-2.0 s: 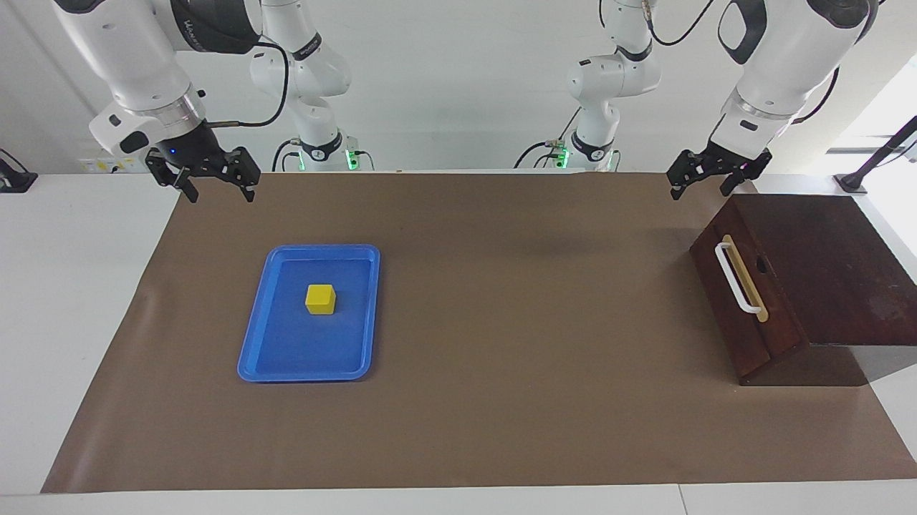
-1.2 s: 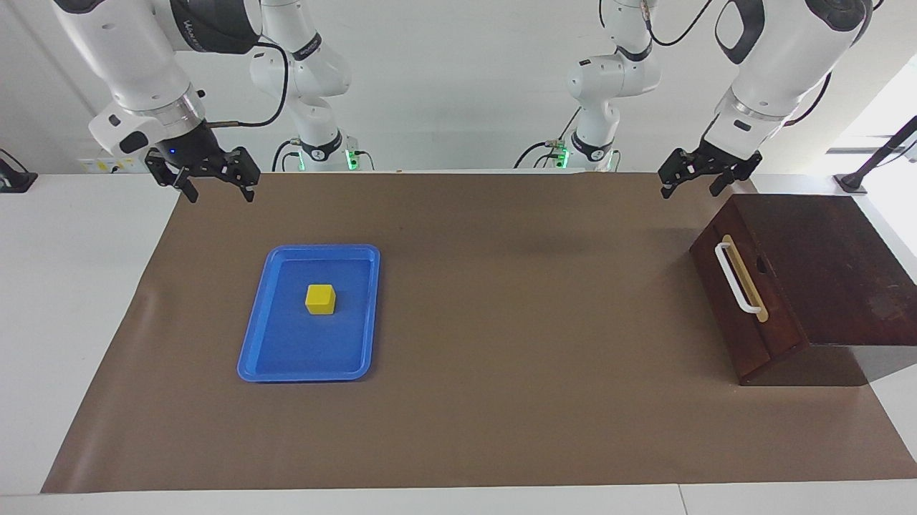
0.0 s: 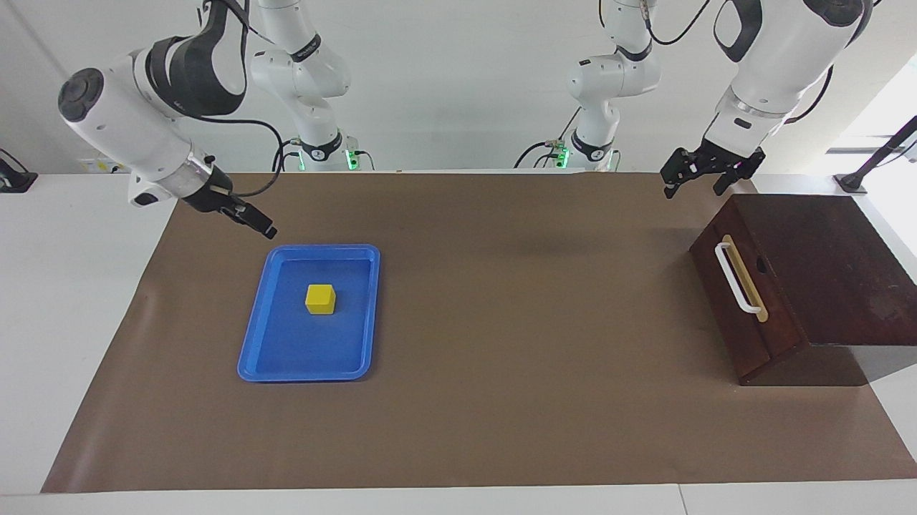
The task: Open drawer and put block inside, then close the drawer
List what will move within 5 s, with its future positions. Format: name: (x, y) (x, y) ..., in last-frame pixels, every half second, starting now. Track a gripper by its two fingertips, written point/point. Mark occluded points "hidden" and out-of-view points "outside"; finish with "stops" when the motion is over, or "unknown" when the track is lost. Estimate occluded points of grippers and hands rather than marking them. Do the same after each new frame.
yellow block: (321, 299) (321, 299) (321, 299) (321, 299) (321, 299) (321, 299) (321, 299) (322, 296) (328, 296) (357, 289) (420, 268)
wooden drawer with white handle: (782, 285) (782, 285) (782, 285) (782, 285) (782, 285) (780, 285) (763, 283) (731, 282) stops
robot's left gripper: (671, 195)/(716, 191) (682, 220)/(730, 215) (694, 275)/(745, 270) (697, 297)/(747, 296) (700, 296)/(749, 295) (695, 298)/(744, 295) (666, 303)/(713, 299) (628, 300)/(674, 297) (623, 282)/(669, 276) (577, 268)/(614, 250) (533, 264)/(545, 231)
robot's right gripper: (242, 219)/(272, 234) (277, 244)/(286, 273) (292, 264)/(296, 297) (297, 281)/(298, 315) (305, 278)/(306, 312) (310, 278)/(311, 312) (312, 279)/(314, 312) (316, 287)/(317, 306) (315, 288)/(317, 308) (356, 281)/(359, 302) (419, 251)/(425, 273)

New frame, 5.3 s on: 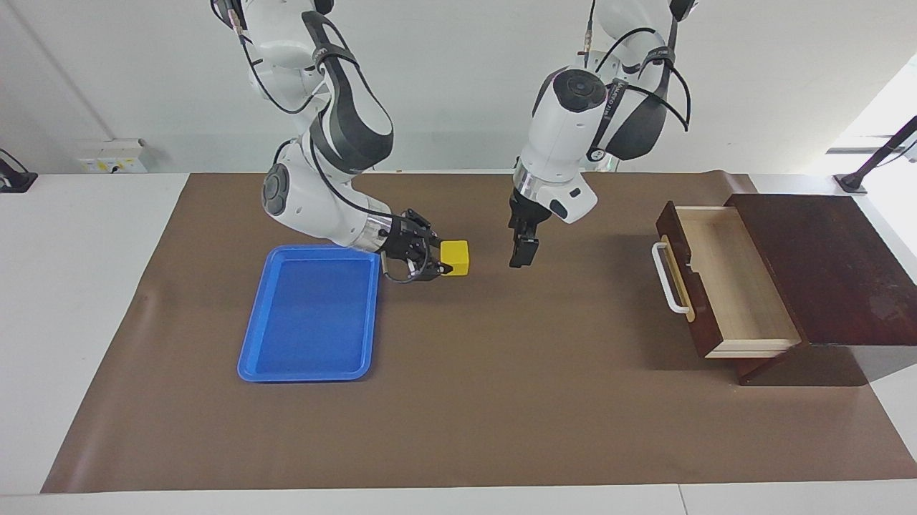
yellow block: (454, 257) (462, 256) (461, 256) (459, 256) (455, 254) (471, 250) (581, 247) (698, 251) (715, 264) stops
robot's left gripper: (516, 267)/(513, 231) (484, 273)/(475, 237) (473, 284)/(462, 249) (469, 280)/(463, 259) (468, 280)/(462, 258) (473, 277)/(468, 256) (578, 269)/(577, 245) (726, 274)/(728, 252) (724, 281)/(720, 259) (723, 278)/(710, 242) (664, 283)/(652, 247)
robot's right gripper: (444, 247)/(449, 269) (453, 245)/(457, 268) (453, 246)/(457, 268) (450, 245)/(455, 268) (451, 244)/(455, 269) (444, 235)/(449, 275) (382, 237)/(392, 272) (297, 229)/(327, 249) (226, 216)/(273, 220) (202, 191)/(255, 187) (195, 200)/(247, 196)

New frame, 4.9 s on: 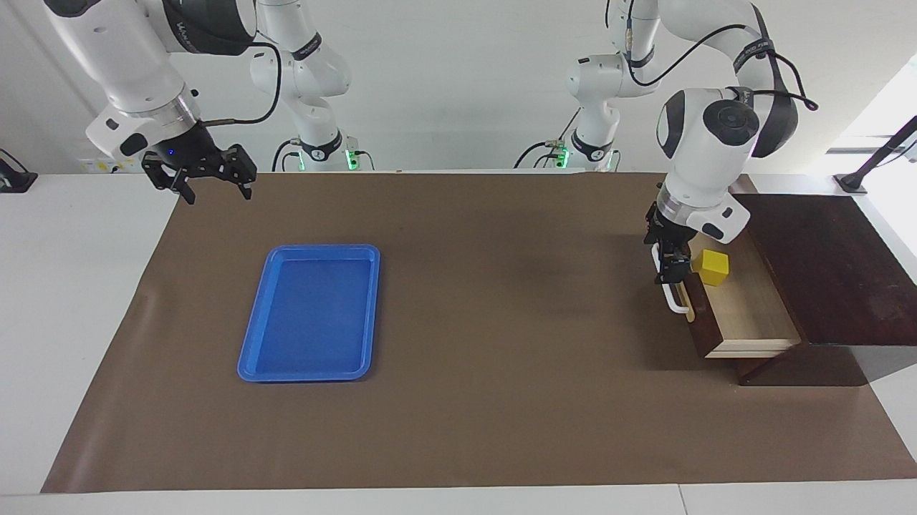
wooden drawer with white handle: (731, 282) (733, 282) (764, 283) (782, 285) stops
robot's left gripper: (662, 281)/(651, 245) (693, 286)/(676, 250) (736, 287)/(717, 252) (764, 285)/(746, 250) (723, 264)/(733, 229) (673, 223)/(711, 206) (654, 205)/(694, 194) (656, 196)/(699, 189) (659, 195)/(701, 188) (660, 195)/(703, 188) (667, 195)/(709, 187)

